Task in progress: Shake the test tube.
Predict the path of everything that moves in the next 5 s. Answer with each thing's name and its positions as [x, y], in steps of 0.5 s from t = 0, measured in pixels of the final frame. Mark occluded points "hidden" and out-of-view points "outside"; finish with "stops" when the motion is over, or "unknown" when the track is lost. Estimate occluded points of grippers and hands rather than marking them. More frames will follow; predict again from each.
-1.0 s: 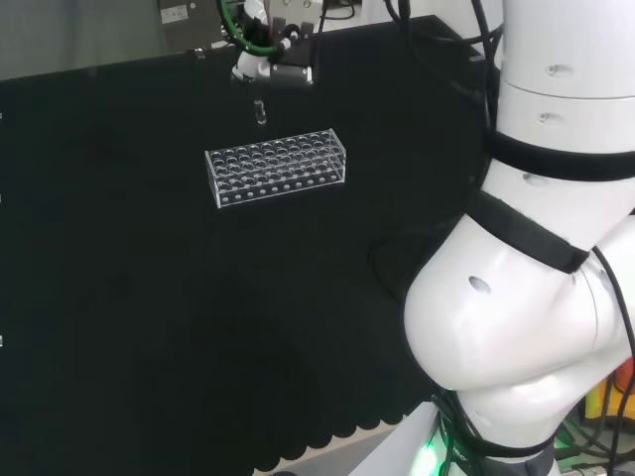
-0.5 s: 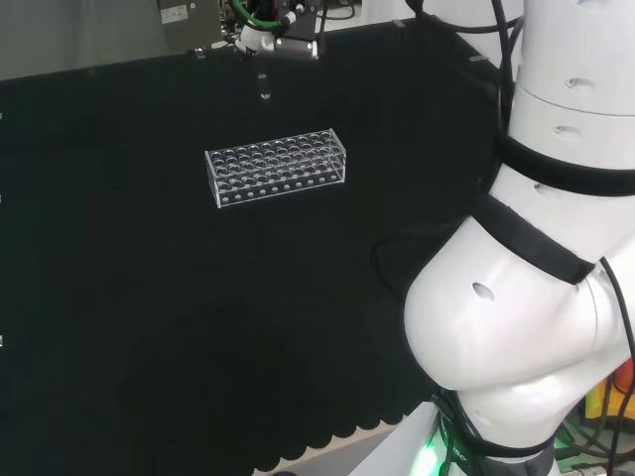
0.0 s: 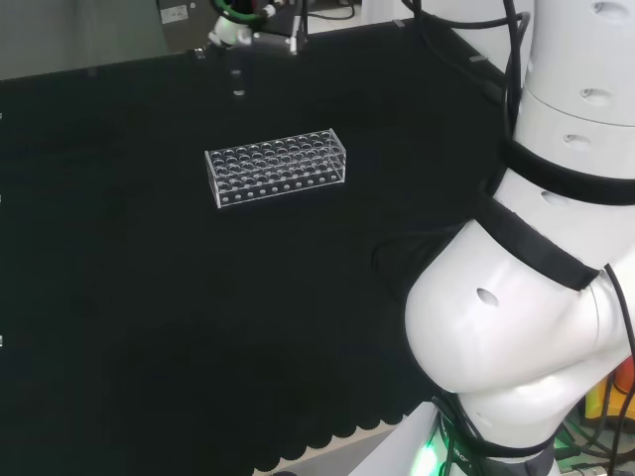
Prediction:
clear test tube: [236, 73] [223, 70] [268, 61] [330, 52] [357, 50] [327, 55] [270, 62] [242, 66] [299, 60] [357, 55] [355, 52]
robot's hand: [214, 31] [180, 23] [242, 22] [319, 12] [344, 14] [326, 11] [211, 23] [215, 22] [299, 17] [348, 12] [338, 11]

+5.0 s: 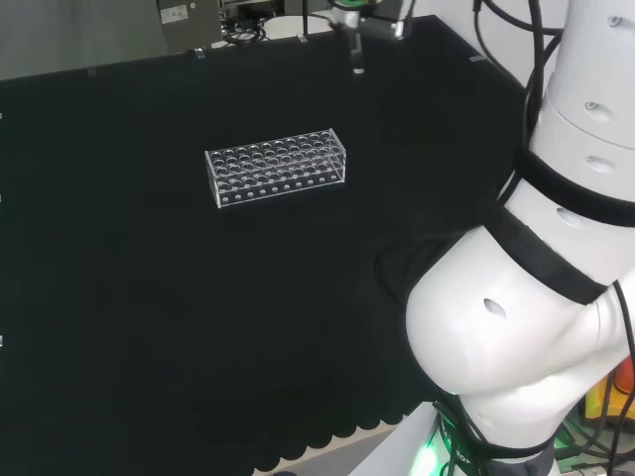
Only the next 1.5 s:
clear test tube: [355, 52] [258, 66] [226, 74] [294, 64]
robot's hand: [338, 11] [237, 23] [204, 30] [266, 24]

